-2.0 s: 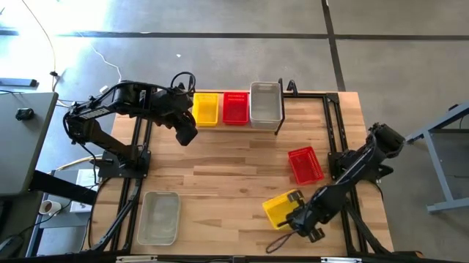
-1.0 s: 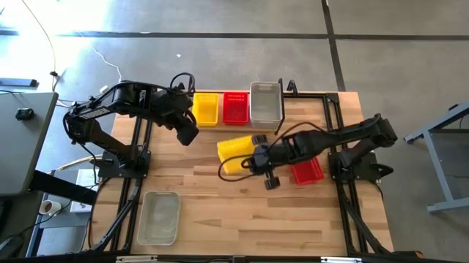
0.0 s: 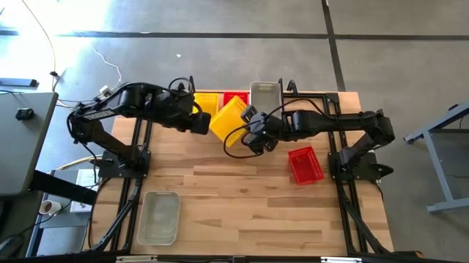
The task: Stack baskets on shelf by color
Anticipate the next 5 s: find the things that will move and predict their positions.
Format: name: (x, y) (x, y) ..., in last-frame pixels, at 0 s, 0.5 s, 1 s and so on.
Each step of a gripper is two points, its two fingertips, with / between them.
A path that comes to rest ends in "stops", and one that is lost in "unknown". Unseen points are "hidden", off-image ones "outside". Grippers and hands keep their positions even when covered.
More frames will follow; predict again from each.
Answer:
yellow plastic basket: (232, 121) (234, 114) (234, 114) (234, 114) (233, 115) (227, 114) (213, 111) (213, 110) (215, 112) (211, 94) (215, 90)
robot's left gripper: (201, 126)/(207, 127) (208, 129)/(214, 128) (213, 126)/(219, 125) (215, 123)/(219, 123) (216, 120)/(216, 120) (210, 116)/(210, 116) (194, 108)/(194, 108) (195, 106)/(195, 106) (199, 113)/(199, 113) (198, 111)/(198, 111) (209, 103)/(209, 102)
robot's right gripper: (245, 128)/(245, 128) (245, 122)/(245, 122) (245, 121)/(245, 121) (245, 122)/(245, 122) (244, 121)/(243, 119) (250, 117)/(249, 109) (262, 98)/(263, 89) (270, 84)/(272, 75) (271, 81)/(274, 72) stops

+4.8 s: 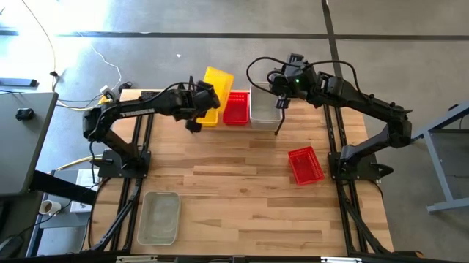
yellow plastic basket: (215, 89) (213, 92) (212, 98) (211, 101) (209, 102) (207, 103) (207, 108) stops
robot's left gripper: (205, 106)/(205, 105) (203, 108)/(203, 107) (198, 112)/(198, 112) (200, 115)/(200, 115) (199, 116)/(200, 115) (201, 117)/(202, 114) (197, 119)/(198, 116) (197, 108)/(198, 106) (198, 103)/(200, 103) (208, 114)/(210, 116) (216, 122)/(218, 124)
robot's right gripper: (272, 79)/(274, 71) (272, 79)/(275, 71) (272, 80)/(275, 71) (272, 80)/(275, 71) (271, 81)/(274, 72) (270, 83)/(272, 74) (270, 83)/(272, 74) (271, 85)/(273, 76) (278, 103)/(282, 95) (291, 139)/(294, 132) (302, 156)/(304, 148)

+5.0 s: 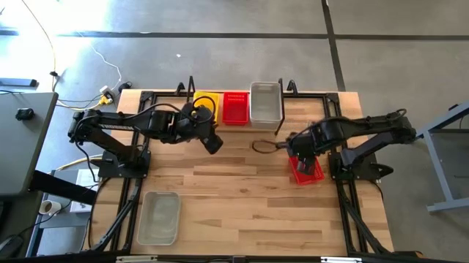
red plastic basket: (306, 165) (306, 165) (306, 164) (303, 165) (287, 162) (261, 157) (240, 138) (233, 104) (235, 99) (237, 104) (237, 106)
robot's left gripper: (216, 122)/(218, 124) (217, 127)/(219, 130) (218, 131)/(219, 133) (218, 132)/(219, 134) (218, 133)/(219, 135) (212, 135)/(213, 137) (190, 129)/(191, 131) (188, 126)/(189, 128) (186, 120)/(188, 122) stops
robot's right gripper: (302, 156)/(304, 148) (309, 179)/(308, 172) (313, 184)/(312, 177) (313, 181)/(312, 179) (297, 184)/(297, 184) (270, 182)/(270, 182) (243, 157)/(243, 157) (236, 123)/(236, 123) (239, 115)/(239, 115) (240, 119)/(240, 119) (240, 121)/(240, 120)

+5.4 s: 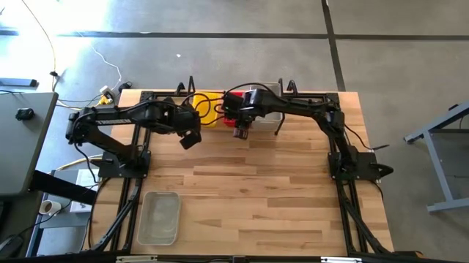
robot's left gripper: (185, 121)/(187, 123) (180, 131)/(182, 133) (177, 142)/(177, 145) (165, 141)/(167, 143) (161, 131)/(163, 133) (158, 141)/(159, 143) (152, 158)/(153, 163) (155, 175)/(154, 183) (160, 184)/(159, 191) (162, 187)/(160, 194) (165, 190)/(163, 194)
robot's right gripper: (239, 124)/(241, 118) (230, 146)/(232, 140) (206, 167)/(209, 161) (198, 184)/(201, 178) (191, 189)/(194, 184) (185, 183)/(189, 178) (198, 168)/(203, 162) (204, 165)/(209, 160) (206, 165)/(210, 159) stops

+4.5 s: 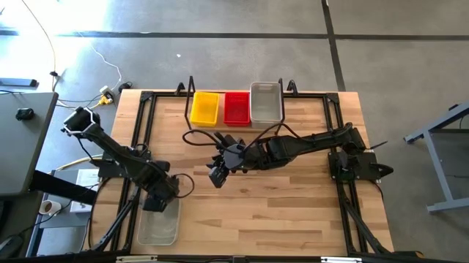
translucent grey basket: (159, 218) (159, 217) (156, 216) (172, 206) (194, 194) (209, 183) (214, 176) (221, 173) (227, 170) (233, 165) (241, 158)
robot's left gripper: (162, 187)/(160, 194) (165, 190)/(163, 194) (163, 193)/(163, 193) (171, 189)/(171, 189) (190, 177)/(190, 177) (194, 167)/(194, 167) (196, 167)/(196, 167) (205, 166)/(205, 166) (215, 162)/(215, 162) (215, 156)/(216, 157) (219, 146)/(222, 149)
robot's right gripper: (207, 165)/(212, 159) (208, 164)/(213, 159) (208, 163)/(213, 158) (211, 182)/(214, 175) (223, 202)/(220, 194) (230, 198)/(225, 191) (239, 187)/(233, 181) (245, 186)/(239, 180) (255, 185)/(249, 180) (252, 179)/(251, 179) (250, 179)/(250, 179)

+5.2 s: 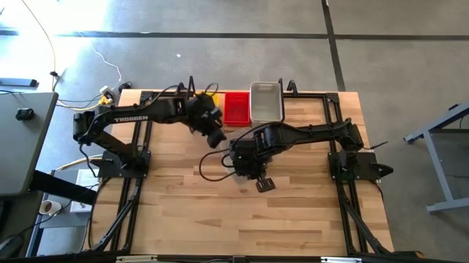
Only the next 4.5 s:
translucent grey basket: (244, 155) (248, 148) (254, 117) (262, 91) (265, 84) (265, 91) (265, 95) (263, 98) (260, 99) (260, 101)
robot's left gripper: (223, 136)/(226, 140) (228, 117)/(229, 122) (227, 114)/(229, 120) (228, 111)/(230, 117) (226, 105)/(228, 111) stops
robot's right gripper: (250, 179)/(250, 179) (248, 171)/(248, 171) (248, 142)/(248, 142) (261, 111)/(261, 111) (261, 108)/(261, 108) (264, 115)/(264, 115) (265, 117)/(265, 117) (263, 119)/(263, 119) (259, 119)/(259, 119) (259, 121)/(259, 116)

